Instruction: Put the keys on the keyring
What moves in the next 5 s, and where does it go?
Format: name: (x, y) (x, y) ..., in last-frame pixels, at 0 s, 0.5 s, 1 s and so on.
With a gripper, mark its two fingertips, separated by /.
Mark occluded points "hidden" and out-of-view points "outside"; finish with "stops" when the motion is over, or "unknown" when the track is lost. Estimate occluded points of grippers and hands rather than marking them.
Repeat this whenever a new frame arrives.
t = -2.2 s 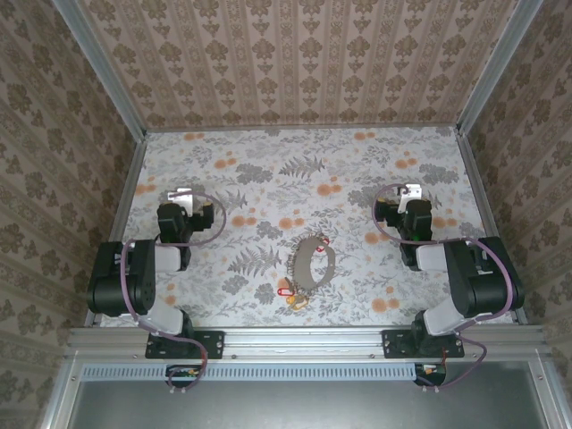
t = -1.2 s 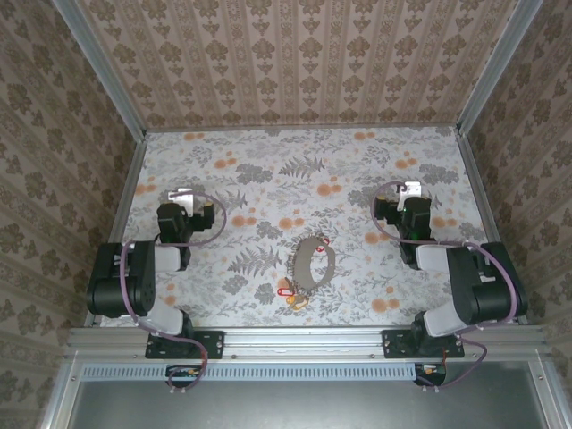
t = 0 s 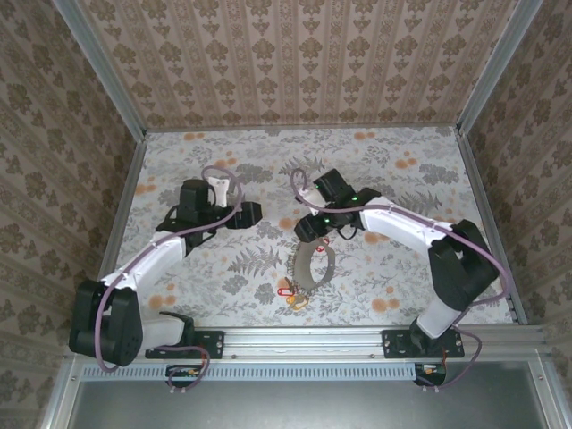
oval metal keyring holder with rings and tags: (310, 266) (310, 266) (310, 266) (310, 266) (310, 266) (309, 266) (309, 267) (303, 251) (295, 231) (294, 226) (297, 231)
robot's left gripper: (237, 209)/(261, 209) (231, 209)/(253, 206) (231, 208)/(253, 206) (231, 208)/(253, 206) (231, 207)/(253, 205) (231, 207)/(253, 205) (231, 208)/(253, 206) (230, 206)/(252, 204) (252, 203)/(262, 210) (279, 214)/(283, 224) (283, 213)/(286, 225)
robot's right gripper: (298, 234)/(310, 225) (294, 242)/(301, 236) (296, 241)/(302, 236) (295, 242)/(302, 237) (294, 242)/(301, 236) (297, 241)/(299, 239) (298, 240)/(299, 240) (295, 239)/(296, 239) (295, 223)/(295, 223) (294, 214)/(294, 214) (295, 220)/(295, 219)

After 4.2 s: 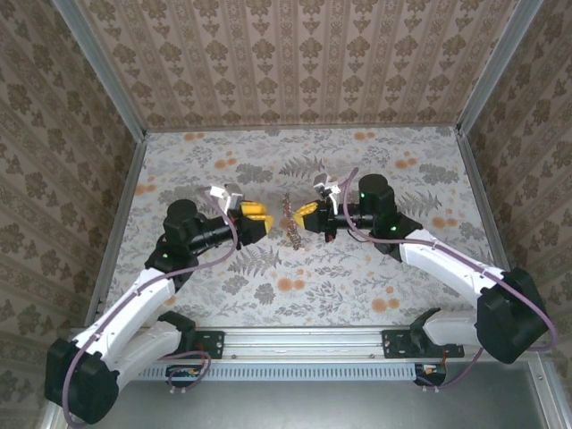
oval metal keyring holder with rings and tags: (292, 223) (295, 228) (298, 236) (299, 256) (300, 256) (300, 257) (309, 259) (308, 258) (299, 261) (297, 266) (298, 270)
robot's left gripper: (266, 209)/(272, 218) (281, 213)/(285, 224) (285, 215)/(289, 232) (291, 226)/(294, 242) (294, 230)/(295, 239) (292, 232)/(294, 243) (297, 234)/(298, 239) (296, 237)/(296, 238) (294, 241)/(295, 242) (296, 246)/(296, 247) (296, 250)/(296, 250)
robot's right gripper: (294, 217)/(294, 216) (294, 216)/(294, 215) (297, 223)/(297, 222) (299, 233)/(299, 232) (299, 235)/(299, 235) (300, 235)/(300, 234) (300, 235)/(300, 234) (301, 238)/(302, 230) (311, 243)/(314, 230) (302, 253)/(304, 241) (300, 248)/(300, 247)

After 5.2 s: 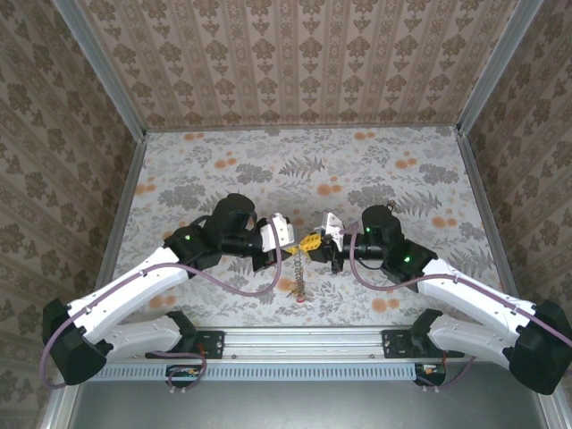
oval metal keyring holder with rings and tags: (299, 271) (305, 250) (303, 250) (301, 250) (297, 251) (295, 244) (289, 245) (289, 248) (287, 247) (279, 242) (285, 253)
robot's left gripper: (296, 249)/(296, 250) (284, 235)/(286, 243) (291, 230)/(293, 239) (293, 230)/(294, 239) (285, 220)/(286, 230) (278, 219)/(279, 227) (284, 220)/(285, 230) (287, 228)/(288, 234) (286, 232)/(286, 233) (276, 225)/(276, 226) (275, 228)/(275, 228)
robot's right gripper: (300, 247)/(300, 246) (305, 236)/(305, 236) (303, 234)/(303, 233) (303, 234)/(303, 233) (300, 231)/(300, 230) (294, 223)/(294, 222) (291, 227)/(291, 226) (290, 231)/(290, 230) (290, 238)/(291, 229) (301, 244)/(303, 228) (298, 241)/(299, 227)

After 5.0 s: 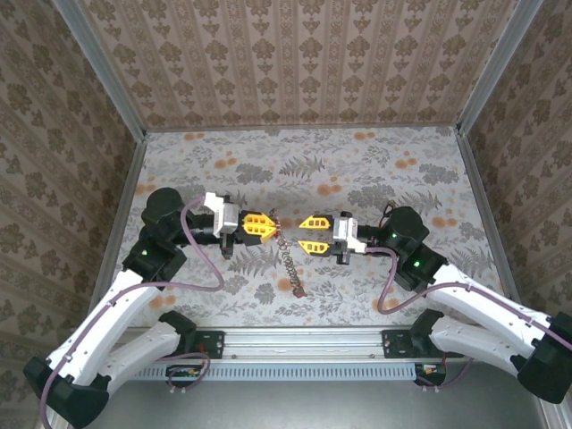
oval metal keyring holder with rings and tags: (285, 253) (286, 243) (284, 252) (288, 249) (286, 244) (289, 233) (294, 219) (291, 245) stops
robot's left gripper: (275, 228)/(275, 228) (278, 229)/(278, 230) (279, 231)/(279, 232) (279, 232)/(279, 232) (282, 231)/(282, 232) (283, 222)/(284, 229) (268, 208)/(274, 221) (276, 215)/(281, 228) (283, 221)/(286, 234) (289, 225)/(291, 234) (289, 228)/(290, 235)
robot's right gripper: (298, 241)/(300, 226) (294, 242)/(294, 226) (291, 234)/(291, 221) (287, 234)/(287, 222) (287, 233)/(287, 225) (286, 222)/(287, 221) (298, 202)/(298, 201) (298, 229)/(298, 228) (292, 233)/(292, 232) stops

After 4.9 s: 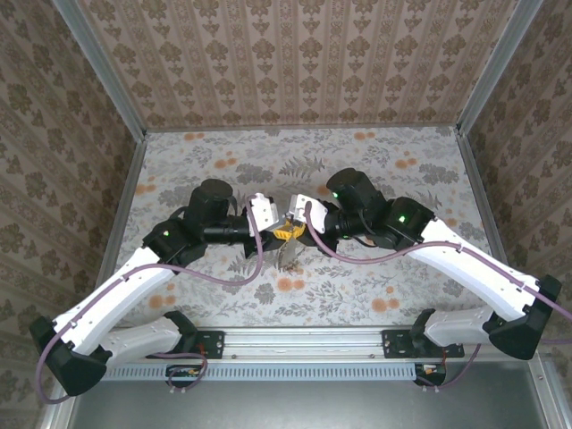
oval metal keyring holder with rings and tags: (290, 248) (288, 247) (287, 247) (286, 247) (287, 249) (287, 252) (286, 251) (288, 242) (290, 236) (291, 238) (292, 247)
robot's left gripper: (289, 227)/(291, 236) (288, 235)/(288, 236) (278, 231)/(278, 231) (283, 228)/(283, 228) (283, 226)/(283, 227) (283, 227)/(283, 227) (284, 227)/(284, 228) (285, 218)/(287, 230) (274, 215)/(278, 228) (279, 222)/(282, 233) (286, 224)/(287, 235)
robot's right gripper: (294, 235)/(294, 234) (292, 241)/(294, 228) (300, 238)/(303, 223) (293, 239)/(293, 227) (289, 236)/(289, 226) (291, 231)/(292, 220) (289, 230)/(289, 223) (291, 224)/(291, 223) (293, 211)/(293, 210) (293, 225)/(293, 224) (290, 233)/(290, 232)

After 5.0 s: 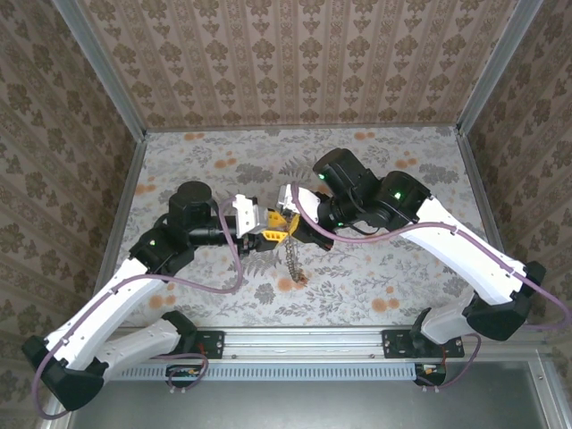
oval metal keyring holder with rings and tags: (292, 247) (291, 249) (290, 251) (290, 252) (290, 251) (283, 261) (284, 244) (282, 238) stops
robot's left gripper: (286, 224)/(287, 235) (287, 226)/(288, 237) (287, 225)/(288, 236) (289, 231)/(289, 235) (289, 233)/(289, 234) (283, 238)/(283, 239) (284, 229)/(284, 230) (278, 218)/(278, 218) stops
robot's right gripper: (290, 233)/(291, 232) (291, 234)/(291, 233) (292, 232)/(292, 231) (291, 233)/(291, 232) (295, 243)/(297, 227) (300, 242)/(304, 224) (355, 179)/(369, 175) (383, 183)/(395, 184) (387, 192)/(397, 192) (388, 199)/(396, 200) (387, 204)/(395, 205)

